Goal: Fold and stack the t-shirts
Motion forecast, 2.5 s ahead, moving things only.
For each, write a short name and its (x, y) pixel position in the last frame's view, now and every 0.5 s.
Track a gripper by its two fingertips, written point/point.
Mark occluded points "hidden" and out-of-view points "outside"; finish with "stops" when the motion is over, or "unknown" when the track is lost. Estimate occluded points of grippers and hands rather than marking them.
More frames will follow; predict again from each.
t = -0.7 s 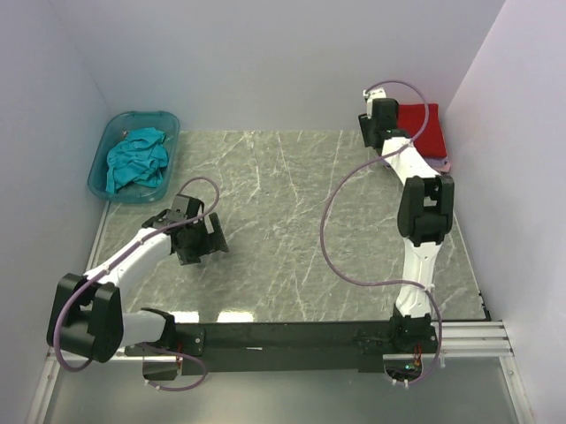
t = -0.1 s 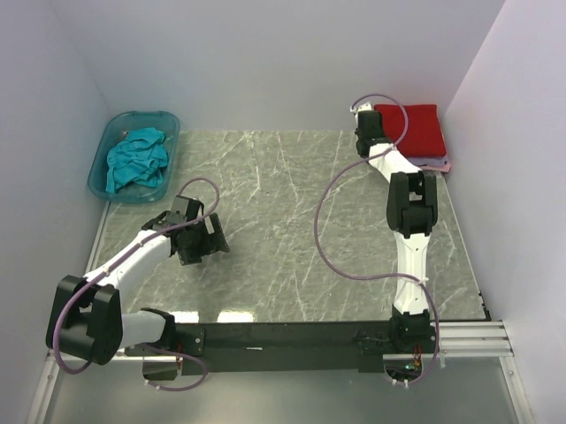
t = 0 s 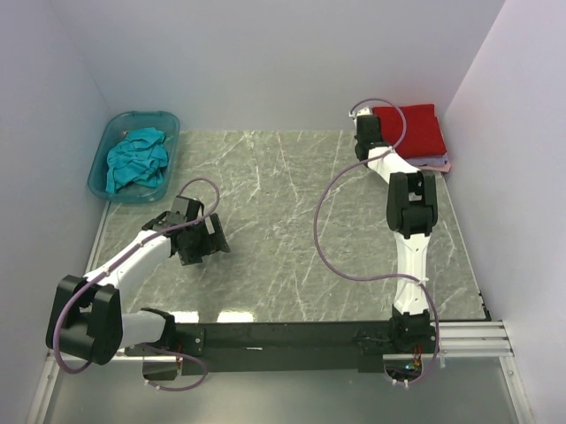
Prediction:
robot's left gripper: (203, 260)/(229, 250) (203, 260)/(229, 250) (190, 240)/(218, 229) (130, 220)/(160, 200) (106, 247)/(128, 224) (111, 246)/(133, 223)
robot's right gripper: (381, 150)/(382, 149) (379, 152)/(386, 149) (384, 110)/(409, 111) (433, 157)/(468, 171) (421, 211)/(452, 223) (420, 212)/(450, 222)

